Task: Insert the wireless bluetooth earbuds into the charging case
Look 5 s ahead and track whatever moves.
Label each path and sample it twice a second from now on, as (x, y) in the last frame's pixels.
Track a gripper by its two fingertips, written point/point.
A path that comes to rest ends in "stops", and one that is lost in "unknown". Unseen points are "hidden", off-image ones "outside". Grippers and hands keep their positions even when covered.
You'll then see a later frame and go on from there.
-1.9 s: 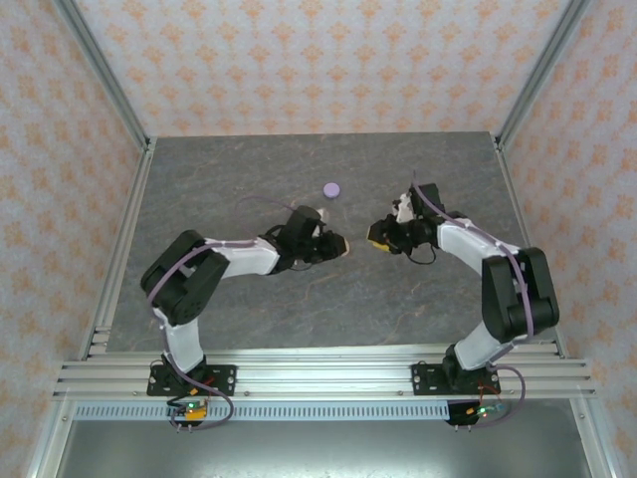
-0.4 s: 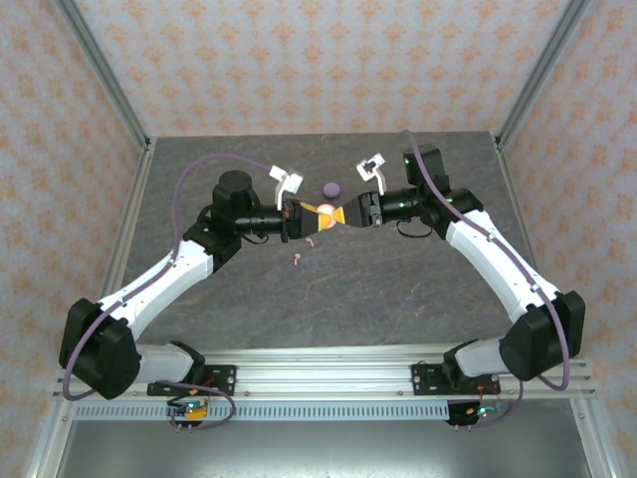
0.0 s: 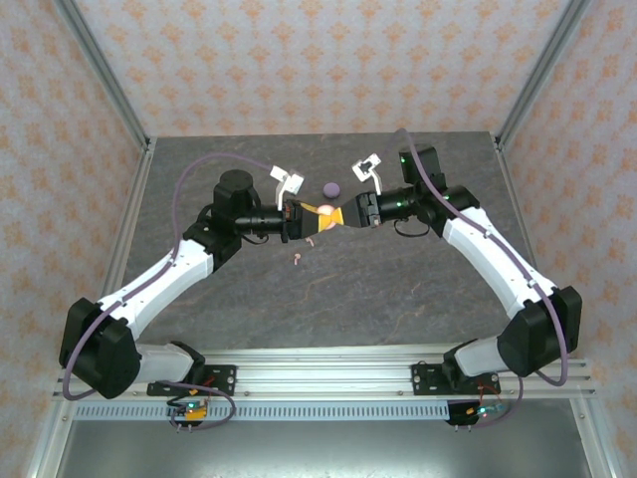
pink charging case: (325, 216) (324, 214) (324, 211) (324, 213) (325, 218) (326, 224) (324, 228) (321, 231) (317, 235) (309, 231) (301, 228)
robot's left gripper: (328, 217)/(330, 220) (326, 215)/(330, 220) (327, 214)/(332, 218) (328, 217)/(330, 219) (331, 230)/(333, 233) (330, 229)/(333, 234) (329, 230)/(332, 235) (329, 235)/(332, 241) (320, 239)/(323, 245) (305, 232)/(308, 238) (303, 232)/(307, 237)
robot's right gripper: (332, 218)/(335, 216) (333, 215)/(334, 214) (333, 212)/(335, 212) (333, 215)/(338, 213) (333, 218)/(339, 216) (331, 226)/(337, 223) (331, 226)/(339, 223) (334, 219)/(345, 216) (347, 209)/(363, 210) (326, 232)/(337, 232) (310, 241)/(317, 240)

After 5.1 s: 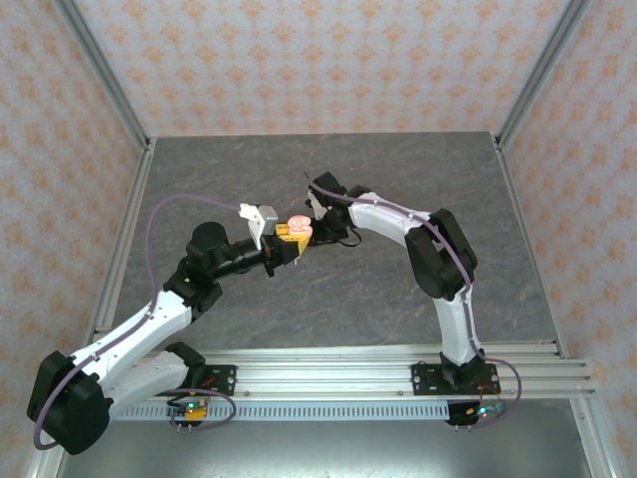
robot's right gripper: (310, 243)/(316, 242) (309, 244)/(316, 243) (312, 243)/(315, 242) (339, 247)/(341, 247) (351, 253)/(358, 253) (345, 239)/(357, 239) (346, 243)/(357, 243) (347, 246)/(357, 246) (348, 247)/(356, 247) (351, 247)/(356, 247) (356, 246)/(360, 247)

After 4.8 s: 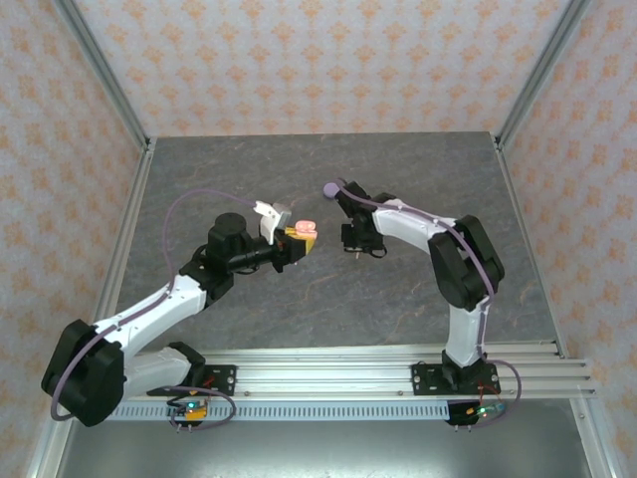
pink charging case: (306, 230) (310, 229) (314, 228) (319, 227) (326, 221) (329, 218) stops
pink earbud: (356, 253) hidden hidden hidden (334, 223) hidden hidden hidden hidden hidden hidden
robot's left gripper: (308, 236)/(312, 240) (315, 239)/(319, 242) (317, 235)/(321, 238) (323, 233)/(326, 236) (330, 228)/(333, 231) (336, 223)/(339, 226) (336, 222)/(339, 225) stops
robot's right gripper: (354, 248)/(359, 248) (356, 243)/(361, 243) (352, 222)/(357, 221) (336, 205)/(341, 204) (330, 202)/(335, 200) (326, 203)/(331, 202) (326, 204)/(331, 203) stops

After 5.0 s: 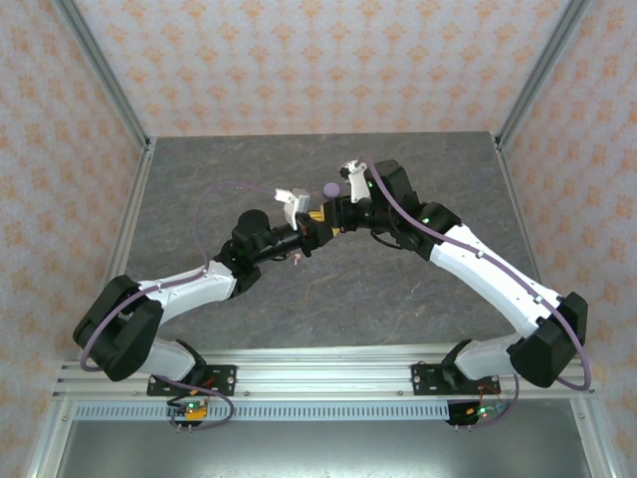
pink charging case: (329, 215) (331, 217) (327, 219) (313, 223) (301, 227) (295, 230) stops
pink earbud: hidden hidden (329, 222) (319, 225) (308, 229) (302, 231) stops
pink earbud: (297, 259) (297, 259) hidden hidden hidden (297, 259) (297, 259) (297, 259) (299, 259) (303, 259) (316, 260)
robot's left gripper: (336, 217)/(339, 220) (336, 219)/(340, 222) (333, 223)/(336, 227) (317, 229)/(320, 234) (305, 233)/(309, 238) (299, 235)/(303, 240) stops
robot's right gripper: (324, 209)/(331, 207) (322, 213)/(335, 209) (347, 193)/(364, 192) (355, 208)/(373, 209) (322, 239)/(338, 240) (300, 247)/(313, 248) (292, 250)/(304, 251) (290, 256)/(301, 256) (293, 257)/(301, 257) (297, 256)/(303, 256) (331, 257)/(337, 257)

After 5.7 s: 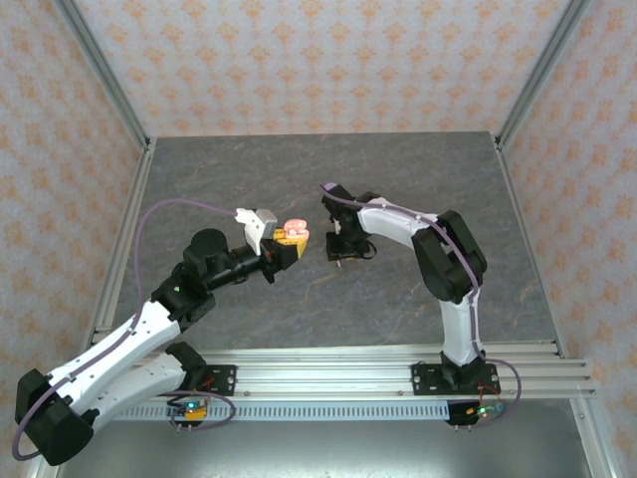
pink charging case: (296, 230) (296, 230) (296, 230) (296, 231) (297, 232) (302, 234) (305, 237) (307, 234) (310, 232) (312, 230) (314, 227)
pink earbud: (303, 232) (303, 232) (303, 232) (303, 233) (304, 234) (309, 236) (311, 238) (313, 235) (316, 233) (317, 231) (319, 228)
pink earbud: (337, 261) (337, 261) (337, 261) (338, 261) (340, 260) (348, 256) (348, 239) (342, 224) (335, 222) (327, 223) (319, 225)
robot's left gripper: (300, 236)/(304, 240) (300, 236)/(304, 240) (300, 236)/(304, 240) (300, 236)/(304, 240) (300, 237)/(305, 241) (305, 239)/(309, 243) (307, 242)/(311, 246) (311, 238)/(315, 242) (313, 239)/(317, 243) (316, 234)/(320, 238) (318, 233)/(322, 237)
robot's right gripper: (335, 259)/(347, 258) (332, 259)/(344, 257) (332, 258)/(342, 256) (335, 259)/(343, 257) (336, 258)/(343, 257) (347, 254)/(353, 255) (346, 234)/(351, 235) (342, 212)/(348, 213) (328, 211)/(334, 211) (318, 214)/(324, 214) (316, 217)/(322, 217)

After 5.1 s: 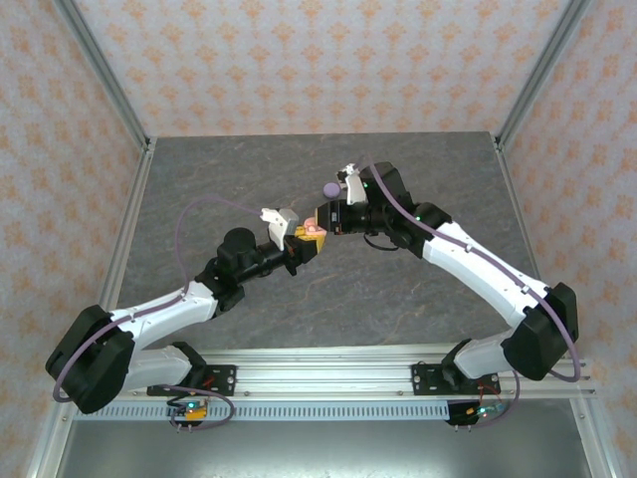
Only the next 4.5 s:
pink charging case: (315, 227) (315, 226) (314, 226) (314, 226) (316, 230) (322, 239) stops
pink earbud: (320, 228) hidden hidden hidden (321, 231) (327, 242) (329, 246) (329, 248) (328, 247) hidden
pink earbud: (317, 225) (316, 226) (314, 226) (312, 226) (313, 231) (319, 241) (321, 245) (321, 247) (320, 246) hidden
robot's left gripper: (318, 232)/(322, 236) (319, 232)/(323, 236) (318, 231)/(322, 234) (318, 231)/(322, 235) (318, 236)/(323, 240) (324, 245)/(327, 250) (325, 249)/(328, 255) (325, 249)/(328, 255) (323, 248)/(327, 253) (318, 241)/(322, 245)
robot's right gripper: (316, 217)/(322, 216) (316, 217)/(322, 217) (314, 220)/(320, 219) (312, 221)/(323, 220) (321, 214)/(334, 214) (323, 213)/(330, 213) (318, 229)/(324, 229) (318, 231)/(324, 230) (320, 231)/(325, 230) (328, 227)/(335, 227)

